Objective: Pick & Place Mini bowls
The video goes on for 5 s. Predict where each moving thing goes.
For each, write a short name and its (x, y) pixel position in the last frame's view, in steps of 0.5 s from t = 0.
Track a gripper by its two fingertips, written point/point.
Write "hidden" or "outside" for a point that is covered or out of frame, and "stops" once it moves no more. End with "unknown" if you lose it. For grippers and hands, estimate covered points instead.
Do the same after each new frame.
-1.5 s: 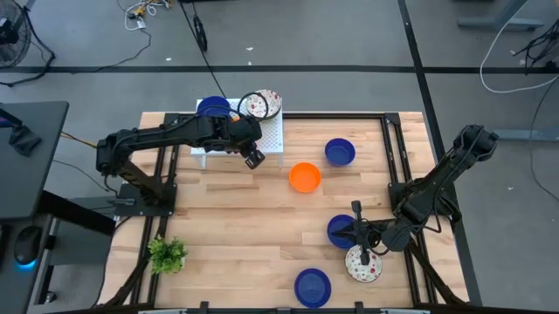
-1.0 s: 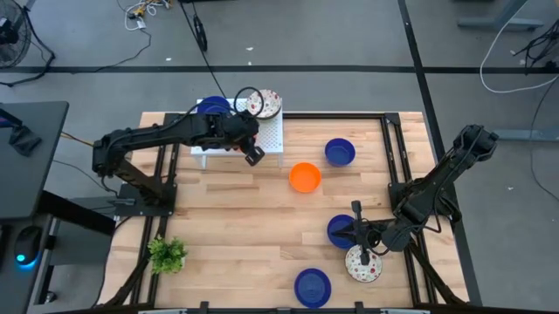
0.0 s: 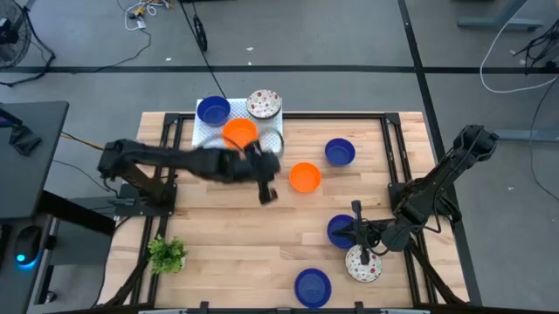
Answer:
blue bowl: (313, 288) (313, 288) (313, 288) (312, 289) (315, 288) (324, 286) (328, 285) (328, 285) (322, 281) (306, 267) (273, 230)
robot's left gripper: (278, 170)/(278, 171) (301, 253)/(300, 256) (301, 277)/(292, 285) (298, 283)/(291, 287) (303, 286)/(298, 289) (309, 285)/(304, 288) (317, 268)/(309, 275) (290, 241)/(288, 246) (273, 230)/(273, 233) (255, 221)/(256, 225) (251, 225)/(252, 228)
robot's right gripper: (332, 234)/(332, 234) (332, 235)/(332, 234) (333, 234)/(333, 234) (338, 244)/(338, 244) (339, 246)/(339, 246) (339, 247)/(339, 246) (342, 257)/(341, 256) (327, 274)/(324, 269) (322, 273)/(319, 266) (300, 252)/(300, 252) (274, 209)/(274, 209)

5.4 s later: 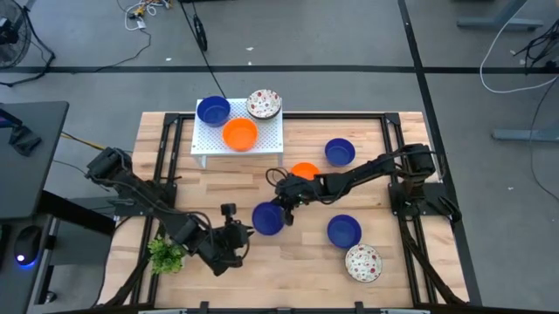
blue bowl: (268, 218) (270, 226) (270, 219) (270, 212) (270, 205) (253, 174) (236, 144) (218, 113) (216, 111) stops
robot's left gripper: (254, 228)/(254, 231) (261, 235)/(262, 238) (273, 231)/(273, 243) (273, 230)/(274, 232) (274, 219)/(275, 228) (270, 217)/(271, 221) (266, 216)/(266, 216) (233, 131)/(233, 132) (224, 110)/(224, 110) (227, 114)/(227, 114) (227, 113)/(229, 115)
robot's right gripper: (271, 203)/(271, 203) (277, 213)/(277, 203) (314, 244)/(311, 235) stops

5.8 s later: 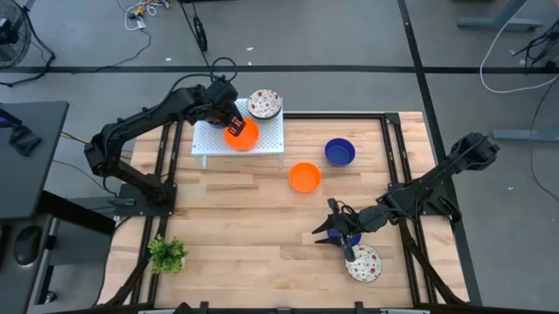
robot's left gripper: (230, 114)/(232, 116) (225, 111)/(230, 115) (226, 111)/(229, 114) (225, 106)/(226, 106) (235, 107)/(235, 108) (233, 103)/(233, 103) (236, 108)/(236, 108) (225, 105)/(226, 105) (228, 108)/(228, 108) (226, 106)/(226, 106) (223, 139)/(223, 139)
robot's right gripper: (315, 243)/(312, 234) (315, 243)/(312, 234) (315, 243)/(312, 234) (315, 243)/(313, 234) (315, 243)/(313, 234) (315, 243)/(313, 234) (315, 243)/(313, 234) (315, 243)/(313, 234) (315, 243)/(313, 234) (315, 242)/(313, 234) (319, 216)/(319, 208)

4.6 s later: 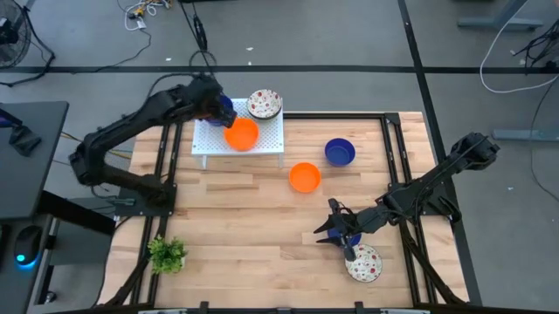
orange bowl: (305, 177) (305, 177) (305, 177) (306, 187) (293, 222) (292, 226) (291, 228) (283, 213) (263, 164) (245, 122) (241, 127)
robot's left gripper: (224, 105)/(224, 105) (228, 149)/(228, 149) (238, 184)/(238, 184) (238, 187)/(239, 187) (259, 206)/(259, 207) (286, 234)/(280, 247) (286, 244)/(284, 247) (281, 243)/(280, 243) (266, 186)/(266, 187) (253, 137)/(254, 137) (251, 140)/(251, 140)
robot's right gripper: (316, 242)/(314, 234) (317, 215)/(318, 207) (304, 197)/(304, 187) (307, 200)/(307, 200) (301, 237)/(301, 236) (300, 248)/(300, 247) (301, 247)/(300, 247) (302, 254)/(297, 246) (325, 273)/(320, 265) (323, 268)/(320, 261) (324, 268)/(320, 261)

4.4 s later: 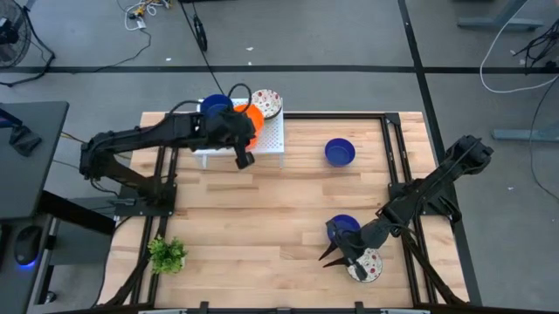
blue bowl: (344, 231) (344, 231) (344, 231) (344, 231) (344, 231) (344, 231) (343, 230) (335, 226) (291, 243) stops
robot's left gripper: (255, 137)/(255, 137) (252, 139)/(252, 140) (251, 140)/(252, 143) (249, 136)/(252, 143) (258, 189)/(259, 192) (264, 215)/(264, 217) (264, 214)/(264, 217) (264, 215)/(264, 217) (267, 228)/(266, 230) (282, 246)/(276, 257) (288, 250)/(282, 260)
robot's right gripper: (323, 268)/(320, 261) (324, 268)/(320, 261) (324, 268)/(320, 261) (324, 267)/(321, 261) (327, 264)/(324, 257) (344, 267)/(341, 256) (334, 253)/(335, 241) (330, 244)/(330, 240) (302, 257)/(302, 257) stops

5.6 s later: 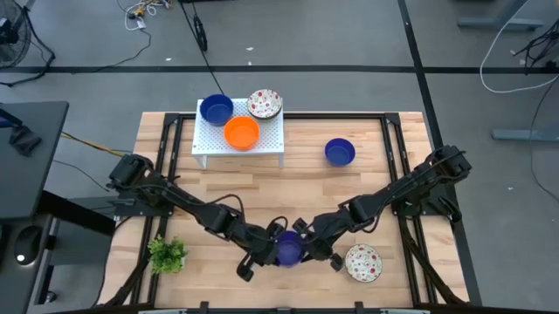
blue bowl: (288, 249) (270, 223) (250, 184) (229, 123) (218, 102) (216, 105) stops
robot's left gripper: (281, 261)/(281, 262) (278, 252)/(278, 252) (244, 203)/(244, 203) (223, 119)/(223, 119) (225, 110)/(225, 110) (227, 112)/(227, 113) (226, 111)/(229, 115) (229, 117)/(231, 119) (240, 165)/(240, 165) (245, 177)/(245, 177) (245, 177)/(245, 178)
robot's right gripper: (301, 262)/(299, 260) (307, 276)/(298, 266) (323, 283)/(317, 275) (322, 281)/(318, 275) (322, 280)/(318, 275) (322, 280)/(318, 275) (322, 280)/(318, 275) (323, 270)/(320, 264) (344, 247)/(344, 241) (365, 287)/(361, 275) (361, 281)/(358, 273)

